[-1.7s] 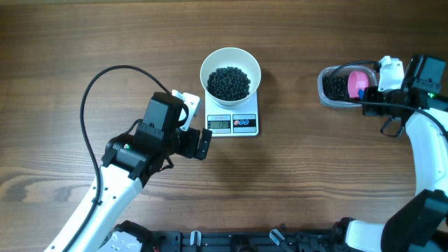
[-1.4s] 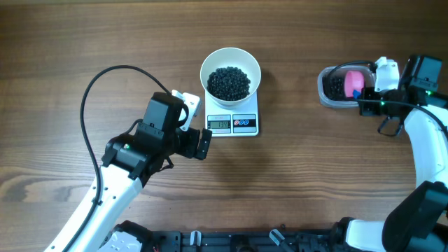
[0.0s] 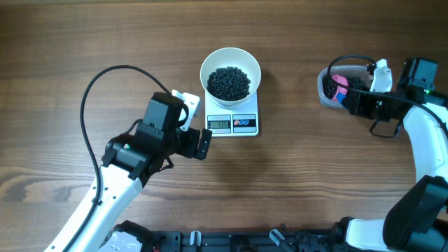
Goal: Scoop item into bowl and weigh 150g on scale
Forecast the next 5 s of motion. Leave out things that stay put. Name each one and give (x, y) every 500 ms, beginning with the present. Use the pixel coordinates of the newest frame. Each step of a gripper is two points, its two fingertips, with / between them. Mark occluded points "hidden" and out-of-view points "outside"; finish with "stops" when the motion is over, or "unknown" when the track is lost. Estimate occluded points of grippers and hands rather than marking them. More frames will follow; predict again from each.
pink scoop with blue handle: (340, 89) (340, 89) (340, 88) (343, 88) (349, 85) (357, 74) (339, 61) (304, 49) (278, 54) (253, 59) (243, 62)
robot's right gripper: (344, 101)/(346, 102) (346, 101)/(348, 102) (347, 99)/(348, 100) (353, 98)/(354, 99) (360, 97)/(361, 98) (377, 90)/(378, 91) (375, 82)/(375, 83) (327, 66)/(326, 67) (288, 69)/(288, 70) (271, 74)/(273, 74) (262, 77)/(263, 76)

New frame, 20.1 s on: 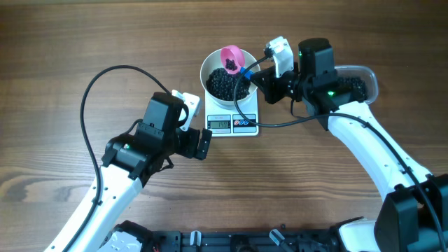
pink scoop with blue handle: (234, 62) (235, 61) (235, 55) (241, 50) (259, 41) (287, 29) (322, 18) (349, 15) (347, 12) (346, 6) (330, 2)
robot's right gripper: (253, 77)/(255, 76) (253, 76)/(255, 75) (252, 70)/(254, 70) (257, 67)/(259, 66) (274, 58)/(276, 58) (289, 49)/(291, 49) (334, 39)/(336, 39) (356, 38)/(357, 38) (356, 34)/(358, 35) (358, 32)/(359, 33) (343, 20)/(344, 20)

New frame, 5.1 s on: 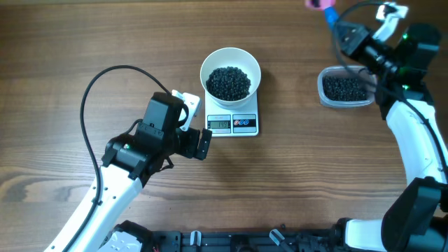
pink scoop with blue handle: (323, 1) (283, 19) (242, 37) (234, 53) (239, 53) (240, 53) (238, 55) (239, 57) (239, 58) (238, 61) (238, 63)
robot's right gripper: (335, 24)/(336, 24) (292, 48)/(293, 48) (263, 58)/(264, 57) (257, 70)/(258, 68) (260, 70)/(261, 69) (260, 69)/(262, 68) (259, 72)/(261, 70) (259, 73)/(261, 72) (260, 74)/(261, 72) (259, 76)/(261, 75) (258, 78)/(259, 76)

